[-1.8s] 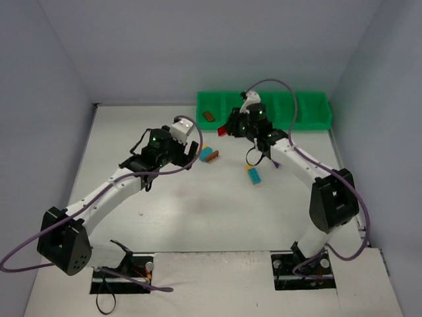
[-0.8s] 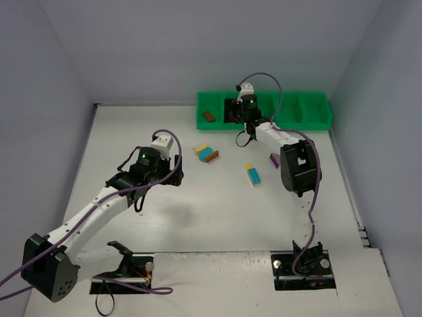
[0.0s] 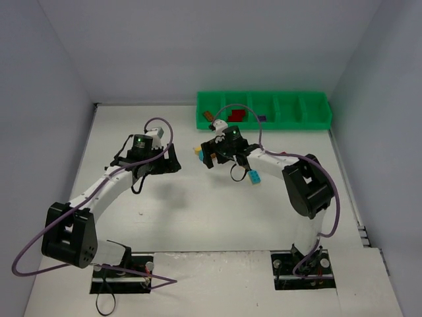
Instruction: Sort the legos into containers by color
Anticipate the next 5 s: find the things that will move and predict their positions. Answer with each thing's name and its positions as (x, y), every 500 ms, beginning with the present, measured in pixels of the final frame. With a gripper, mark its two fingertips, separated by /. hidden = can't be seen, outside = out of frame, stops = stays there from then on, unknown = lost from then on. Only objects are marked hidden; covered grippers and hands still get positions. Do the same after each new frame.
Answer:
brown lego plate: (212, 157) (212, 157) (212, 157) (217, 161) (220, 169) (219, 175) (218, 175) (218, 175) (209, 176) (205, 175) (205, 174)
teal oval lego brick: (206, 155) (206, 155) (206, 154) (211, 157) (215, 164) (214, 170) (214, 170) (213, 170) (211, 171) stops
short yellow lego brick: (201, 149) (201, 149) (201, 149) hidden hidden hidden hidden (212, 162) hidden hidden (216, 166)
robot's right gripper: (204, 162)/(222, 152) (198, 150)/(217, 141) (198, 156)/(215, 146) (202, 156)/(213, 150) (211, 164)/(225, 163) (205, 168)/(222, 167) (215, 160)/(223, 159) (230, 165)/(231, 165) (218, 177)/(220, 177) (200, 185)/(201, 184) (217, 155)/(223, 149)

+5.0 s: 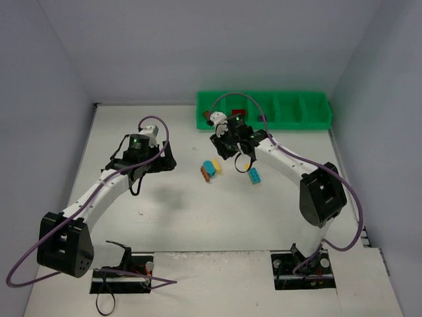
brown lego plate: (205, 174) hidden hidden hidden (207, 158) (207, 159) (208, 161) (207, 160) (205, 161) (208, 160) (210, 159)
teal oval lego brick: (209, 168) hidden hidden hidden hidden (214, 157) hidden (215, 157) (213, 160) (216, 161) (219, 162)
short yellow lego brick: (216, 166) hidden hidden hidden (223, 160) (223, 160) (223, 162) (222, 161) (220, 163) (222, 164) (224, 165)
robot's left gripper: (156, 165)/(174, 163) (155, 165)/(174, 163) (153, 162)/(172, 160) (152, 162)/(171, 160) (152, 162)/(171, 160) (153, 162)/(172, 160) (154, 163)/(173, 161) (163, 162)/(181, 162) (183, 151)/(200, 160) (193, 153)/(206, 163) (202, 155)/(209, 162)
robot's right gripper: (219, 154)/(224, 149) (216, 178)/(217, 177) (202, 178)/(203, 177) (196, 175)/(206, 164) (207, 164)/(219, 149) (213, 162)/(224, 145) (213, 164)/(219, 154) (213, 167)/(220, 156) (209, 168)/(218, 158) stops

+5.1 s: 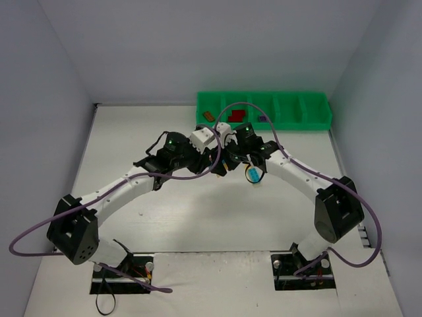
brown lego plate: (210, 159) (205, 153) hidden hidden hidden (208, 118) stops
teal oval lego brick: (219, 162) (219, 166) (223, 167) (227, 167) (224, 167) (216, 168) (212, 162) (210, 159) (210, 159) (204, 153) (204, 154)
short yellow lego brick: (225, 165) (227, 167) (231, 168) (235, 169) (232, 170) (224, 172) (221, 169) hidden hidden (210, 158) hidden
robot's left gripper: (204, 157)/(210, 162) (200, 152)/(202, 154) (197, 120)/(199, 121) (207, 105)/(212, 107) (199, 107)/(216, 111) (187, 131)/(204, 133) (195, 150)/(209, 154) (201, 156)/(212, 159) (209, 161)/(213, 161) (201, 155)/(205, 155) (202, 156)/(206, 156)
robot's right gripper: (211, 170)/(221, 161) (214, 171)/(224, 162) (222, 170)/(232, 162) (223, 171)/(234, 163) (225, 168)/(236, 160) (216, 163)/(228, 155) (208, 168)/(217, 155) (206, 167)/(215, 153) (206, 167)/(215, 153) (207, 169)/(221, 149) (205, 167)/(219, 147)

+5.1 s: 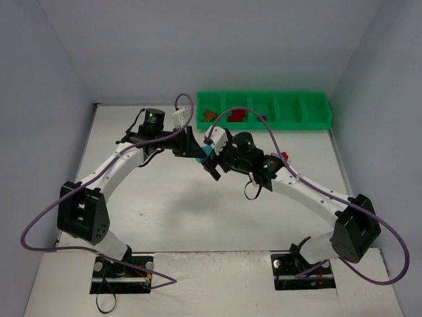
teal oval lego brick: (204, 154) (204, 154) (203, 152) (193, 140) (188, 147) (183, 153) (183, 153) (189, 149) (195, 139) hidden hidden
robot's left gripper: (202, 156)/(206, 156) (202, 155)/(206, 155) (202, 154)/(206, 155) (190, 141)/(193, 141) (184, 151)/(188, 151) (179, 156)/(184, 157) (178, 155)/(184, 156) (186, 149)/(191, 152) (194, 139)/(199, 144) (202, 141)/(206, 148) (207, 144)/(211, 151)
robot's right gripper: (204, 168)/(218, 148) (205, 167)/(215, 152) (206, 166)/(215, 152) (234, 162)/(246, 152) (280, 117)/(295, 117) (290, 104)/(303, 107) (281, 103)/(298, 107) (260, 101)/(278, 104) (217, 133)/(228, 133) (207, 139)/(217, 136) (204, 147)/(211, 144)

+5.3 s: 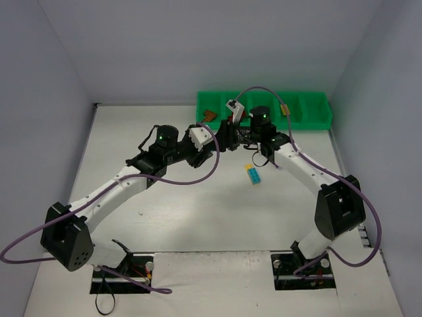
teal rectangular lego brick: (254, 176) (254, 176) (254, 176) (254, 176) (254, 176) (254, 176) (254, 176) (253, 175) (245, 167) (231, 156) (222, 152)
long yellow lego plate: (252, 174) (252, 174) (252, 174) (252, 174) (252, 174) (252, 174) (252, 174) (251, 173) (243, 165) (229, 153) (219, 149)
robot's left gripper: (205, 143)/(212, 153) (189, 149)/(206, 161) (176, 160)/(194, 170) (177, 167)/(195, 175) (181, 164)/(200, 173) (183, 162)/(202, 169) (184, 164)/(202, 171) (184, 165)/(202, 172) (184, 166)/(203, 171) (190, 148)/(205, 146) (202, 144)/(213, 143)
robot's right gripper: (205, 147)/(211, 145) (269, 115)/(279, 117) (304, 100)/(314, 103) (308, 104)/(321, 108) (300, 105)/(319, 107) (259, 145)/(278, 142) (247, 175)/(263, 171) (247, 179)/(258, 176) (247, 176)/(253, 174) (233, 158)/(238, 153) (222, 157)/(227, 152)

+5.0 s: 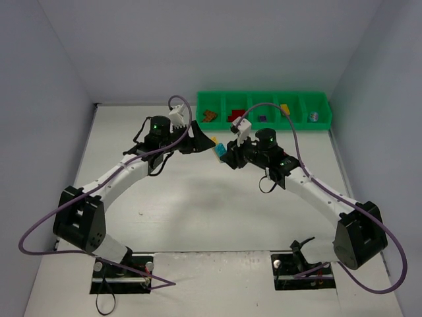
teal rectangular lego brick: (221, 151) (220, 153) (219, 154) (218, 155) (220, 152) (224, 148) hidden hidden hidden hidden (315, 113)
long yellow lego plate: (218, 149) (216, 151) (215, 152) (215, 152) (209, 156) (197, 163) (194, 165) (194, 167) (196, 167) (203, 154) (206, 146)
robot's left gripper: (203, 145)/(215, 144) (211, 140)/(214, 139) (211, 143)/(214, 143) (213, 145)/(215, 144) (211, 148)/(213, 148) (195, 155)/(197, 155) (192, 158)/(194, 158) (193, 158)/(195, 158) (194, 159)/(197, 159) (200, 145)/(203, 145) (207, 135)/(209, 135)
robot's right gripper: (221, 157)/(226, 152) (218, 159)/(223, 154) (218, 161)/(223, 156) (217, 160)/(222, 155) (218, 162)/(223, 158) (225, 152)/(230, 148) (296, 114)/(303, 115) (313, 109)/(320, 109) (306, 106)/(322, 107) (266, 104)/(283, 100) (216, 147)/(230, 134)

